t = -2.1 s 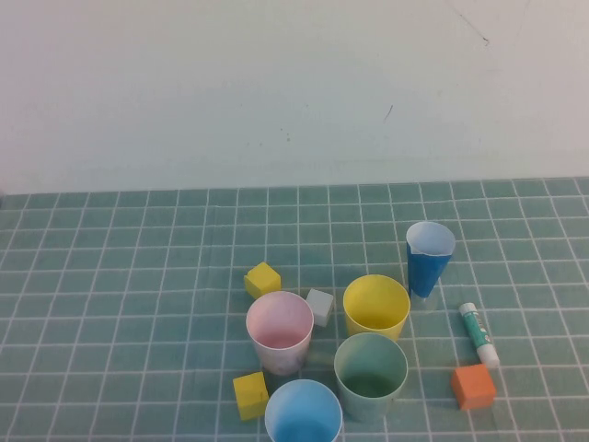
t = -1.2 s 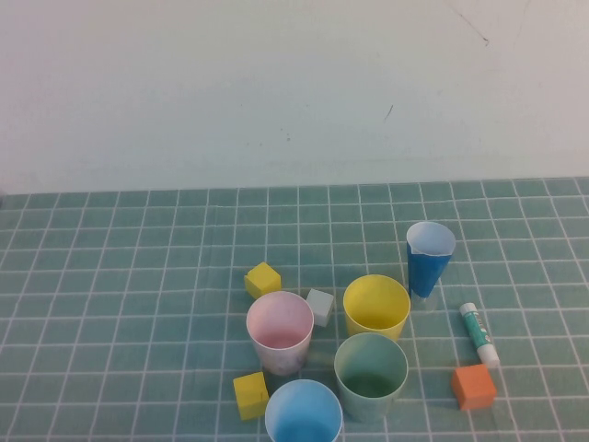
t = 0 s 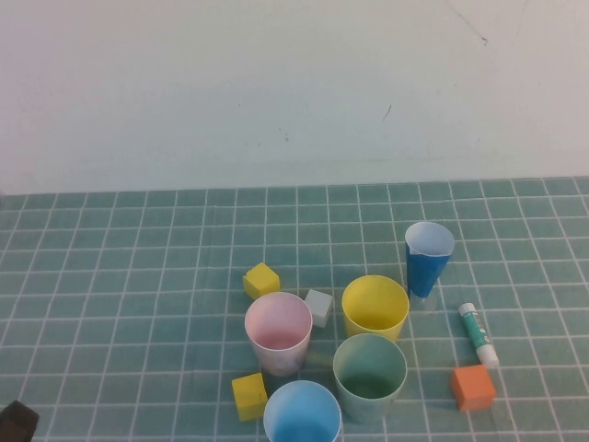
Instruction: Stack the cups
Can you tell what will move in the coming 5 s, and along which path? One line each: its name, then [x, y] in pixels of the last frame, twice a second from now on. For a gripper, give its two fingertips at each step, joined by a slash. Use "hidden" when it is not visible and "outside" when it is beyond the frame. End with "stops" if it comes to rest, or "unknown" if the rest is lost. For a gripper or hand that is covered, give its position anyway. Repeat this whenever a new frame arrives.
pink cup: [280, 332] [280, 332] [280, 332] [280, 332] [280, 332] [288, 360] [296, 388] [296, 393] [306, 415] stops
robot's left gripper: [21, 417]/[21, 417] [48, 307]/[49, 307] [192, 281]/[192, 281] [231, 298]/[268, 318] [258, 326]/[261, 328] [226, 265]/[227, 266] [270, 368]/[271, 369] [273, 375]/[274, 376] [267, 369]/[283, 383] [271, 280]/[272, 281] [208, 302]/[209, 302]

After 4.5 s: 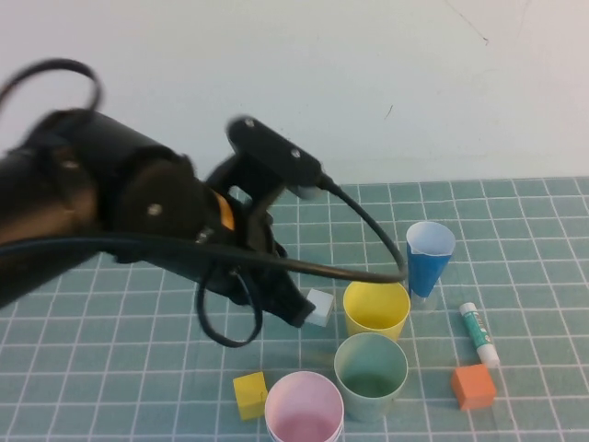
yellow cup: [376, 313] [376, 313] [376, 313] [376, 313] [376, 311] [371, 302] [371, 278] [373, 283] [369, 337] [370, 349] [371, 361]
robot's left gripper: [271, 280]/[272, 281] [208, 302]/[209, 302] [180, 369]/[180, 369] [173, 362]/[174, 362] [170, 358]/[170, 358] [169, 358]/[170, 358] [166, 359]/[166, 359] [165, 358]/[165, 358] [162, 359]/[163, 359] stops
robot's right gripper: outside outside [530, 323]/[530, 323] [429, 288]/[429, 288] [344, 309]/[357, 280] [338, 328]/[348, 313] [344, 272]/[347, 268] [345, 338]/[347, 332] [343, 355]/[346, 349] [356, 357]/[362, 342] [397, 325]/[421, 296]

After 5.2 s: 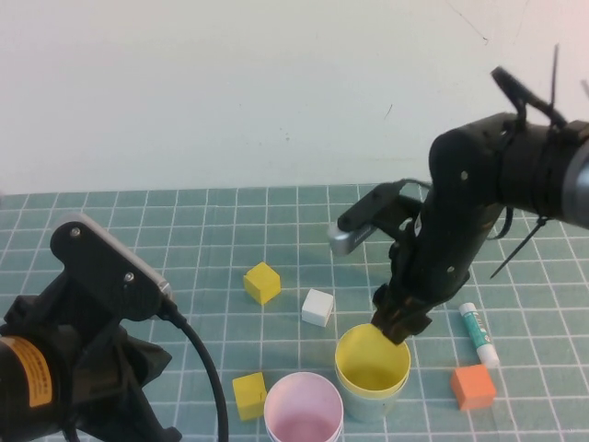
yellow cup: [372, 366] [381, 341] [384, 326] [355, 352] [326, 377] [303, 397] stops
green cup: [371, 377] [377, 352] [376, 337] [350, 362] [324, 386] [304, 405] stops
robot's left gripper: [158, 361]/[158, 361] [157, 360]/[157, 360] [155, 358]/[155, 358] [152, 368]/[153, 368] [98, 355]/[98, 355] [27, 426]/[27, 426] outside stops
robot's right gripper: [391, 335]/[416, 309] [395, 355]/[397, 352] [370, 327]/[371, 323] [324, 368]/[327, 359] [331, 324]/[333, 320] [470, 322]/[470, 321] [531, 351]/[531, 351] [539, 371]/[539, 371] outside outside outside

